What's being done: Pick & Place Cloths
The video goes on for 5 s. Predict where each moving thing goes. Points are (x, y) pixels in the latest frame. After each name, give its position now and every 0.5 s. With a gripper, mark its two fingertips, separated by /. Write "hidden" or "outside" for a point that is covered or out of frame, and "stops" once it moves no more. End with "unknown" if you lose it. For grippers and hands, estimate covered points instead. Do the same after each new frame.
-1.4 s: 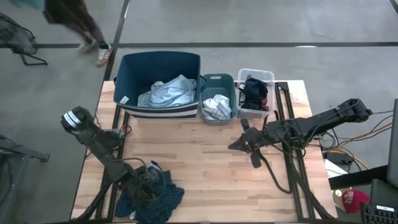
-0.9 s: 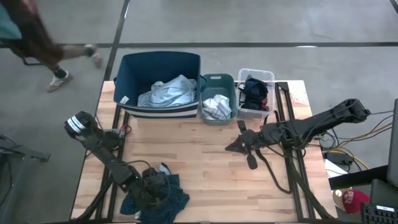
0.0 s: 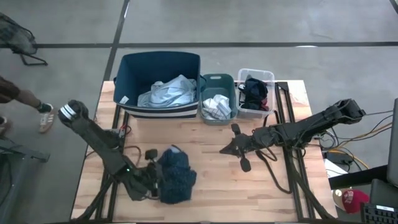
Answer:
dark blue patterned cloth: (173, 177) (175, 148) (163, 106) (146, 63) (150, 62) (159, 74) (166, 85) (164, 89) stops
robot's left gripper: (173, 172)/(173, 173) (168, 142)/(169, 144) (155, 94)/(156, 96) (128, 41)/(130, 43) (130, 42)/(133, 44) (150, 62)/(153, 63) (153, 71)/(158, 74) (155, 74)/(165, 80) (168, 94)/(170, 97) (174, 127)/(174, 127) (166, 141)/(166, 141)

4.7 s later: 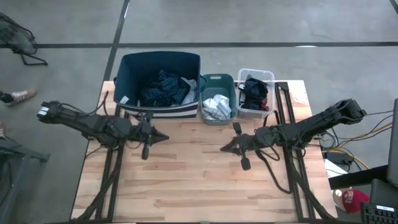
robot's left gripper: (168, 136)/(168, 136) (162, 140)/(162, 141) (152, 137)/(152, 137) (146, 134)/(146, 135) (149, 136)/(149, 136) (151, 136)/(151, 137) (154, 140)/(154, 140) stops
robot's right gripper: (220, 150)/(220, 150) (227, 145)/(227, 145) (244, 142)/(244, 142) (255, 139)/(255, 139) stops

